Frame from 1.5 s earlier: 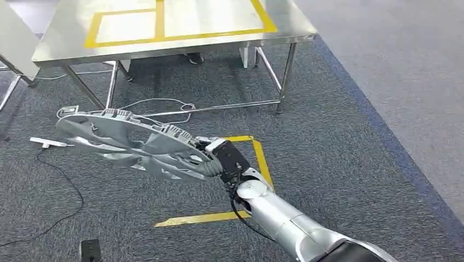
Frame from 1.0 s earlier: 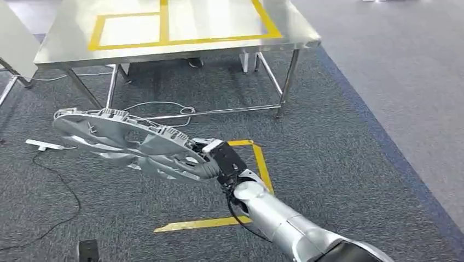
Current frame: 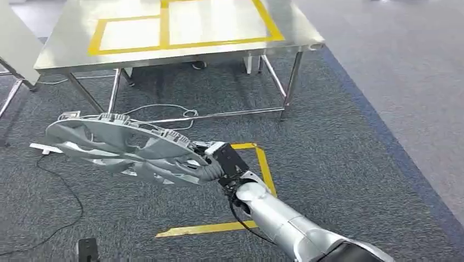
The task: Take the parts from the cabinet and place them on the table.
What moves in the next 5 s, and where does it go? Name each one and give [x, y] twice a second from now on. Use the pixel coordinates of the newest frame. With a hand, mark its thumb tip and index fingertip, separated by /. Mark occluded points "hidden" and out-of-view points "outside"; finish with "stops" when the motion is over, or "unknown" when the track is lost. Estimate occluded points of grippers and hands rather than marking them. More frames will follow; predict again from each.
gray plastic wheel cover: [130, 150] [130, 151] [130, 152] [133, 141] [148, 114] [187, 93] [200, 90] [200, 93] [200, 97] [196, 101] [206, 104]
right robot hand: [173, 162]/[180, 145] [173, 164]/[180, 147] [173, 166]/[180, 148] [179, 157]/[185, 140] [196, 138]/[204, 123] [223, 125]/[236, 111] [230, 122]/[246, 113] [229, 126]/[247, 116] [235, 130]/[251, 110] [244, 128]/[249, 108] [249, 130]/[255, 110]

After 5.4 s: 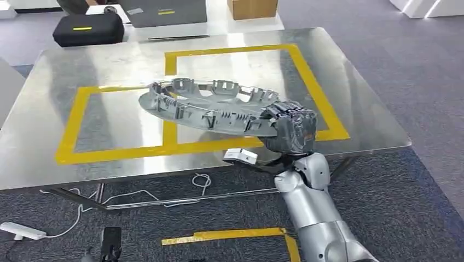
gray plastic wheel cover: [212, 108] [214, 110] [217, 120] [218, 124] [219, 118] [224, 116] [224, 115] [223, 113] [223, 112] [222, 112] [222, 116]
right robot hand: [254, 131]/[262, 111] [255, 132]/[262, 113] [251, 139]/[254, 117] [245, 143]/[250, 120] [240, 144]/[252, 125] [238, 143]/[254, 129] [239, 143]/[254, 129] [238, 141]/[256, 123] [237, 138]/[257, 117] [236, 136]/[256, 112] [234, 134]/[253, 109]
left robot hand: [88, 250]/[105, 248] [89, 248]/[106, 247] [89, 251]/[106, 249] [88, 252]/[107, 250] outside [90, 250]/[109, 248] [90, 250]/[109, 248] [92, 246]/[110, 244] [93, 242]/[111, 241] stops

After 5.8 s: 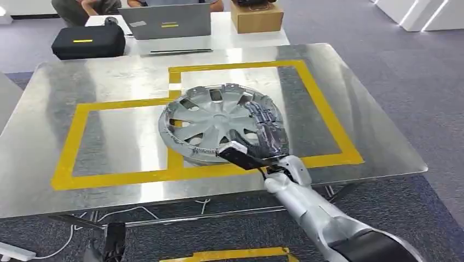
gray plastic wheel cover: [220, 123] [220, 123] [220, 123] [220, 123] [220, 123] [222, 124] [217, 124] [216, 123] [214, 123] stops
right robot hand: [232, 132]/[247, 103] [249, 121]/[266, 85] [262, 125]/[277, 89] [272, 131]/[279, 99] [273, 139]/[277, 106] [282, 142]/[287, 110] [287, 144]/[292, 112] [289, 146]/[294, 114] [294, 149]/[300, 116] stops
left robot hand: [91, 242]/[109, 241] [90, 242]/[107, 242] [91, 242]/[107, 242] [92, 243]/[109, 242] [93, 244]/[110, 243] [93, 244]/[110, 244] [95, 246]/[112, 245] [96, 247]/[113, 246] [97, 246]/[115, 245] [99, 245]/[116, 244] [101, 245]/[117, 244]

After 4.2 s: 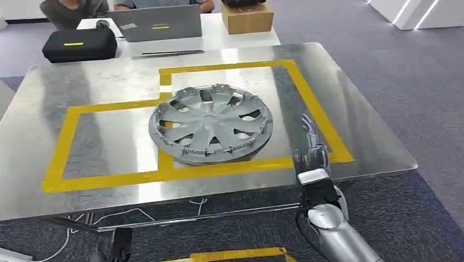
gray plastic wheel cover: [210, 124] [212, 124] [213, 124] [213, 124] [207, 122] [206, 117] [211, 115] [203, 110] [208, 102] [214, 100] [205, 97]
right robot hand: [297, 150]/[303, 117] [297, 151]/[302, 117] [299, 153]/[305, 119] [311, 159]/[315, 125] [312, 159]/[316, 126] [309, 159]/[313, 125] [306, 156]/[310, 122] [304, 154]/[308, 119] [301, 153]/[306, 119] [303, 153]/[307, 119] [311, 160]/[317, 127]
left robot hand: [99, 245]/[116, 245] [100, 245]/[117, 244] [102, 244]/[119, 243] [110, 241]/[126, 240] [112, 239]/[129, 238] [112, 239]/[129, 238] [113, 238]/[129, 237] [115, 237]/[131, 236] [115, 237]/[131, 235] [119, 235]/[134, 234] [122, 232]/[138, 232]

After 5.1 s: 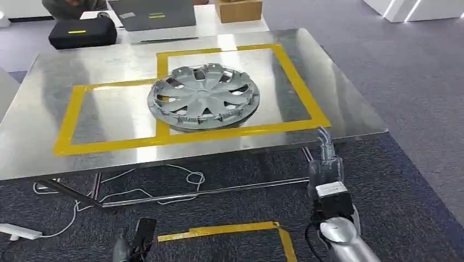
gray plastic wheel cover: [203, 96] [206, 90] [210, 83] [211, 74] [221, 67] [221, 62] [226, 59] [226, 58] [220, 56] [218, 53] [225, 52]
right robot hand: [313, 161]/[319, 129] [312, 161]/[317, 129] [315, 161]/[320, 128] [315, 161]/[319, 128] [315, 161]/[319, 129] [315, 161]/[318, 128] [320, 166]/[323, 138] [319, 166]/[322, 139] [320, 167]/[325, 140] stops

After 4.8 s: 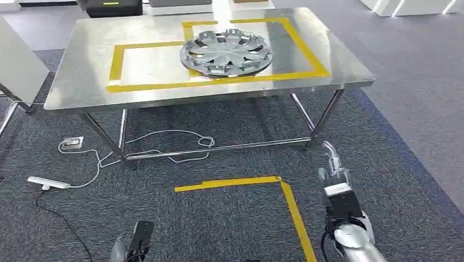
gray plastic wheel cover: [226, 53] [223, 51] [218, 51] [210, 50] [202, 50] [196, 51] [190, 50] [177, 50] [138, 55] [118, 58] [78, 70]
right robot hand: [322, 169]/[325, 142] [321, 169]/[324, 142] [317, 169]/[322, 142] [310, 169]/[320, 141] [301, 170]/[318, 141] [291, 172]/[316, 140] [296, 170]/[316, 141] [308, 171]/[319, 144] [331, 179]/[334, 153] [337, 182]/[340, 157] [335, 184]/[338, 161]
left robot hand: [120, 237]/[138, 235] [119, 238]/[136, 236] [119, 238]/[136, 236] [121, 237]/[138, 235] [122, 236]/[139, 234] [122, 236]/[139, 234] [123, 235]/[140, 234] [125, 234]/[142, 234] [129, 234]/[146, 233] [130, 234]/[147, 232] [130, 238]/[147, 236]

